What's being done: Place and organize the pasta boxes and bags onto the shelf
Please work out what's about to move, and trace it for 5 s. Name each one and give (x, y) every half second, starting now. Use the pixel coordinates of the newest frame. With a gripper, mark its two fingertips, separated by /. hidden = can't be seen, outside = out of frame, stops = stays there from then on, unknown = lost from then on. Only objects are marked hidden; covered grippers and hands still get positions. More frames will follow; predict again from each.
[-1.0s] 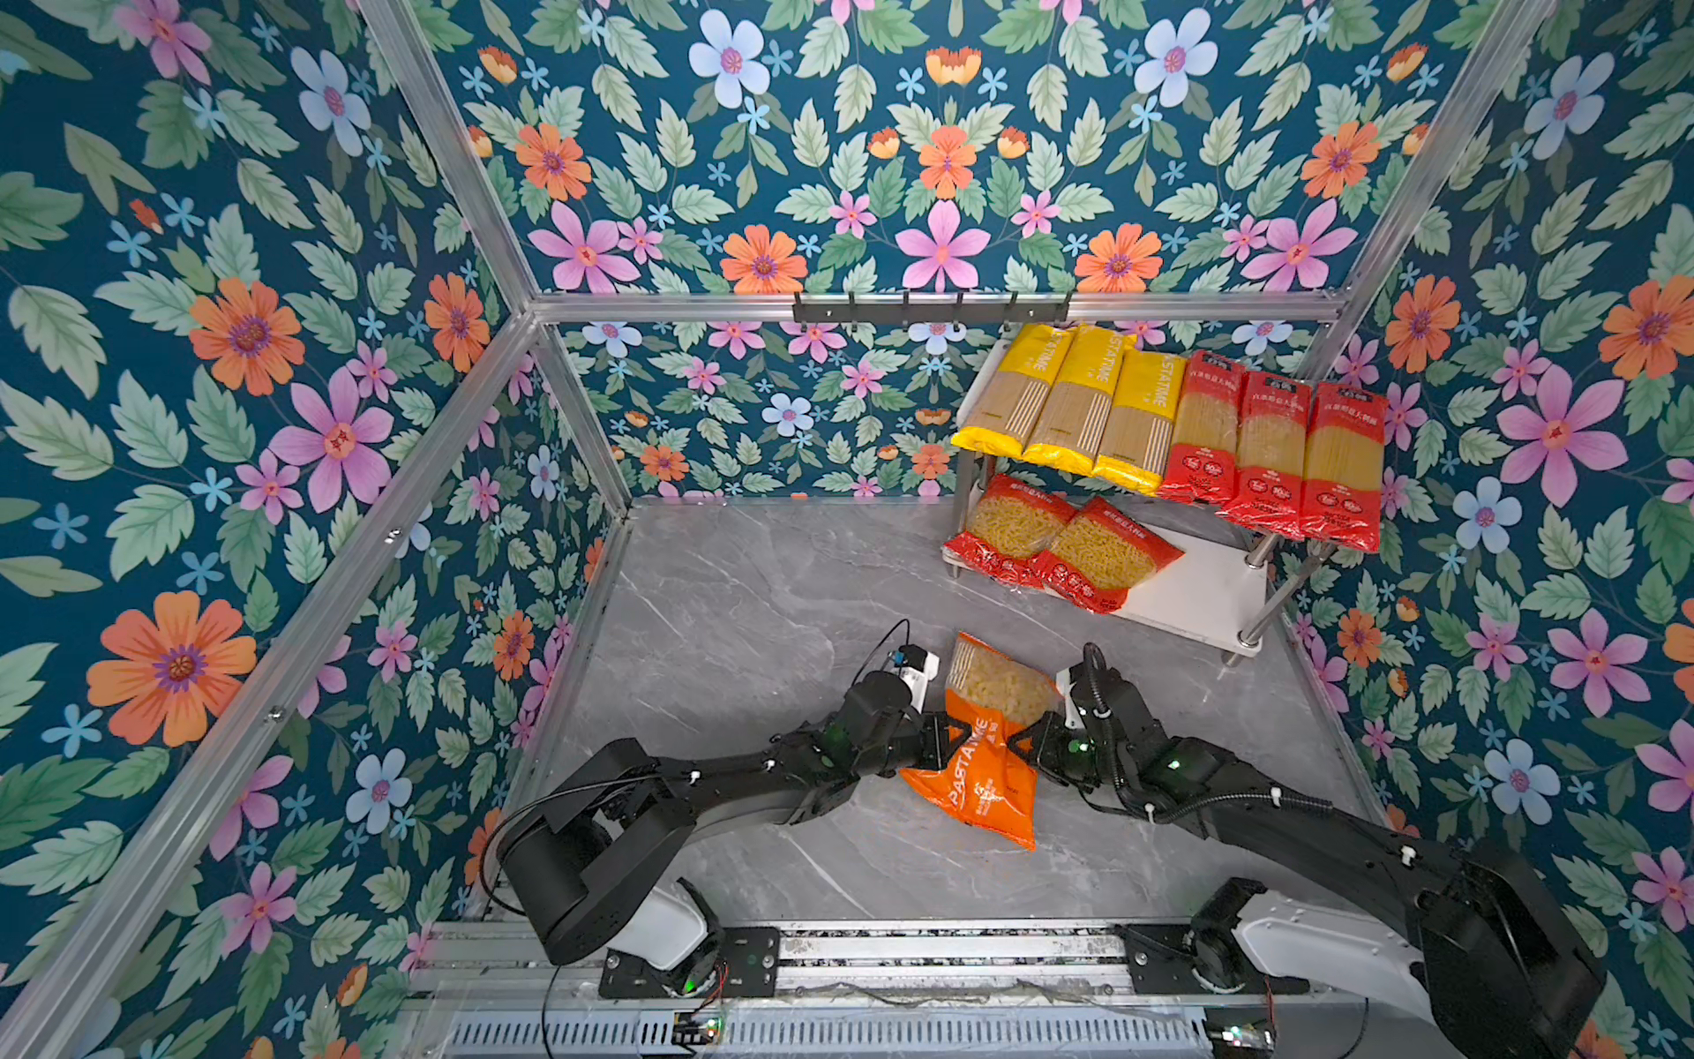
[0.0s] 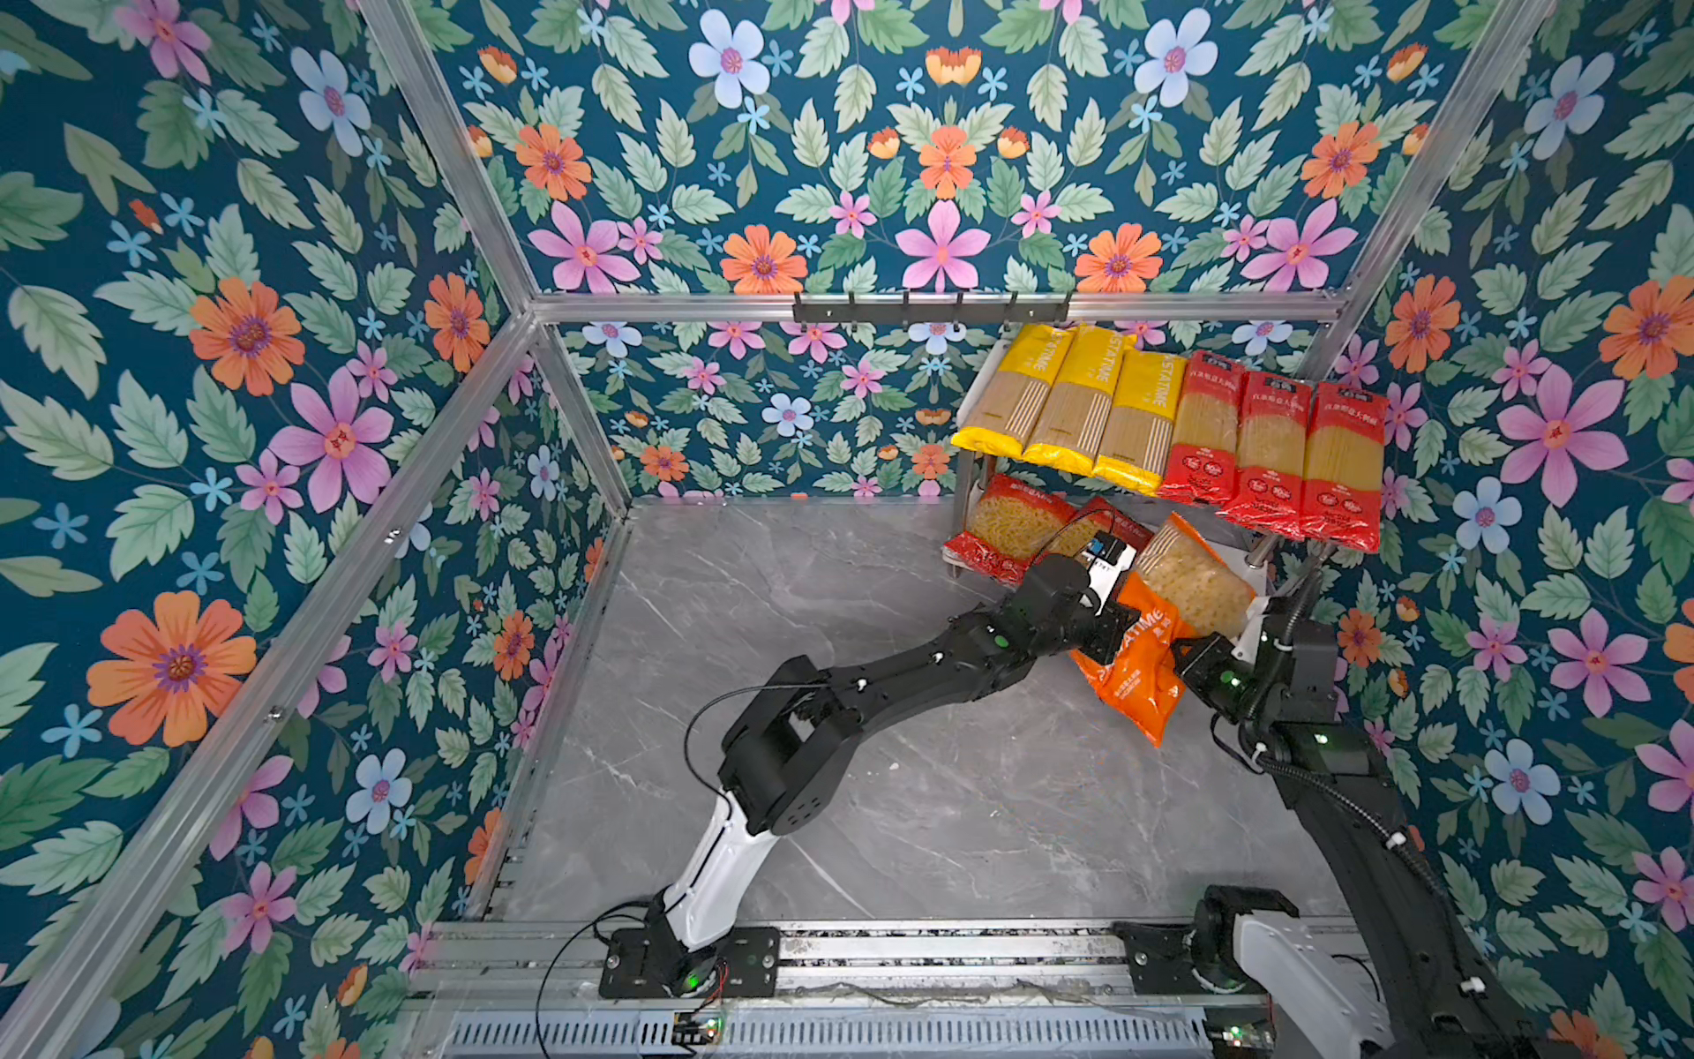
orange pasta bag: (1162, 625) (1179, 592) (1167, 577) (1166, 573) (1173, 578) (1173, 579) (1172, 577) (1173, 576) (1184, 581) stops
robot's left gripper: (1132, 608)/(1136, 611) (1151, 563)/(1155, 565) (1133, 561)/(1138, 562) (1133, 562)/(1137, 563) (1149, 573)/(1153, 574) (1129, 563)/(1146, 567) (1072, 575)/(1092, 580) (983, 623)/(1000, 626) (963, 650)/(979, 651) (941, 649)/(956, 651) (793, 634)/(847, 638)
robot's right gripper: (1171, 644)/(1177, 650) (1198, 592)/(1205, 597) (1187, 586)/(1214, 604) (1163, 629)/(1189, 651) (1159, 648)/(1183, 671) (1158, 675)/(1171, 703) (1119, 637)/(1127, 655) (1111, 560)/(1114, 564) (1150, 565)/(1153, 571) (1120, 558)/(1126, 568) (1150, 624)/(1167, 635)

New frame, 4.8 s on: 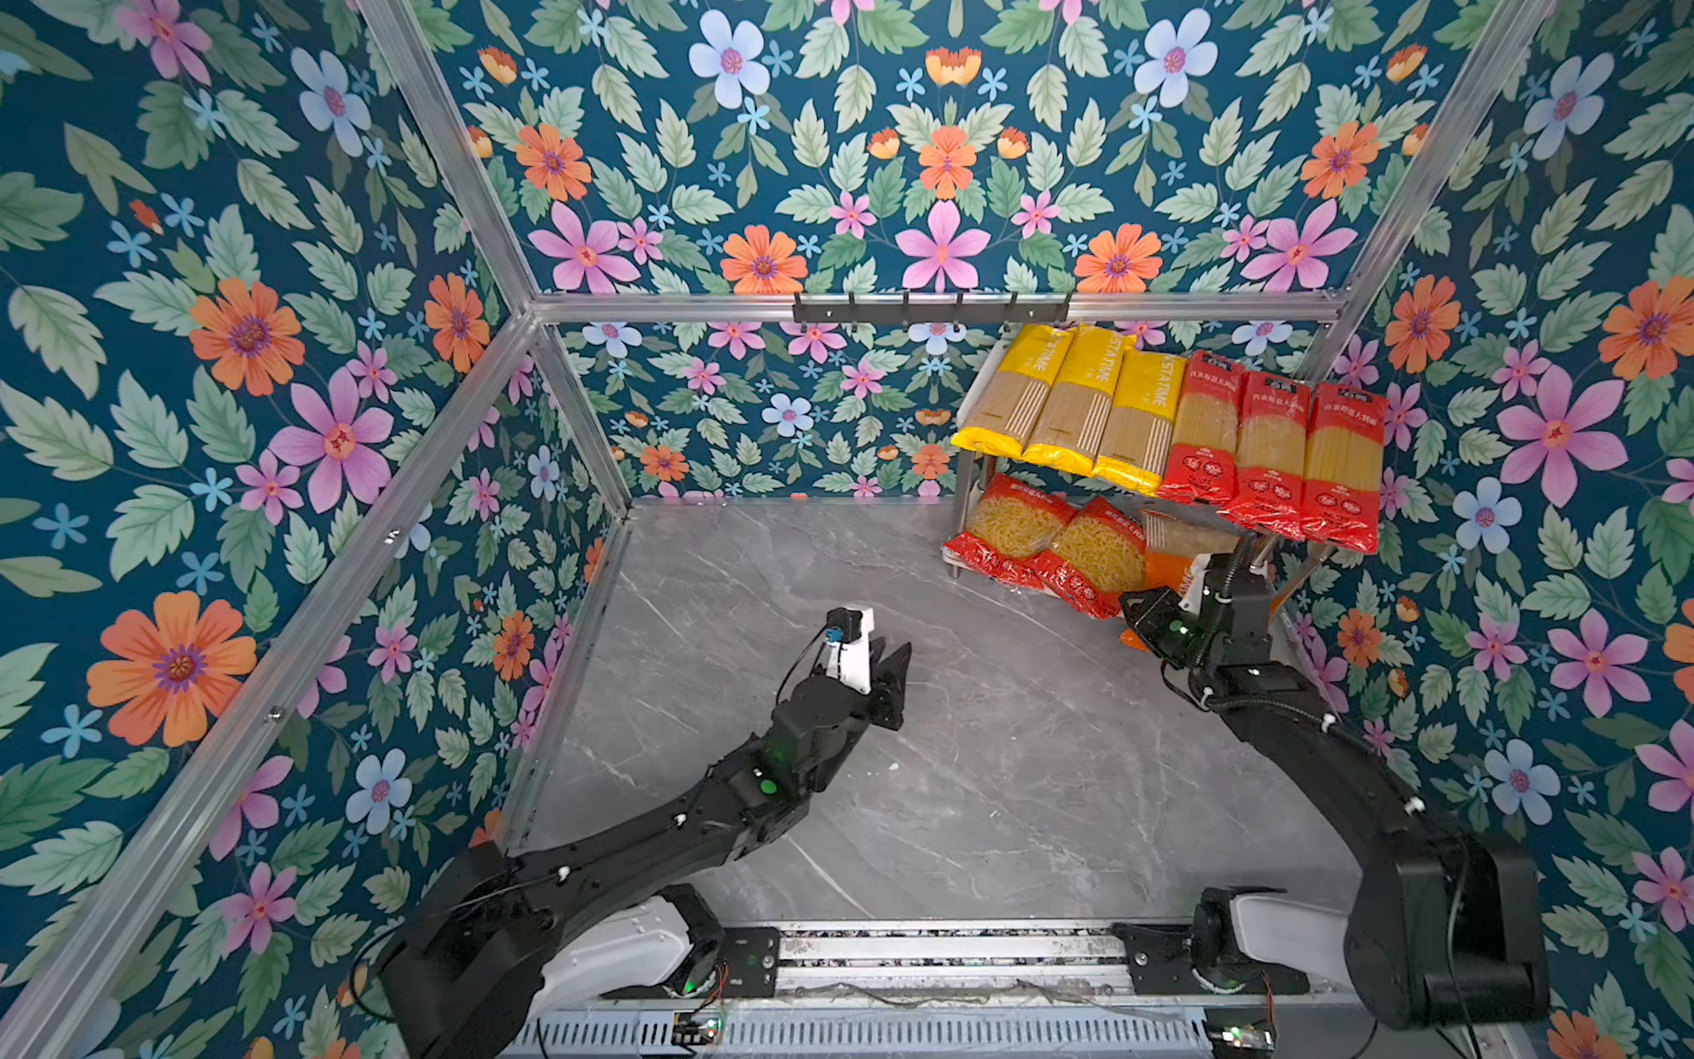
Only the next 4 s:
robot's left gripper: (885, 642)/(908, 648) (675, 664)/(734, 650) (664, 668)/(721, 658) (666, 642)/(723, 633) (654, 650)/(718, 635) stops
robot's right gripper: (1122, 596)/(1131, 606) (1200, 650)/(1224, 667) (1196, 680)/(1225, 696) (1189, 660)/(1231, 679) (1165, 639)/(1214, 655) stops

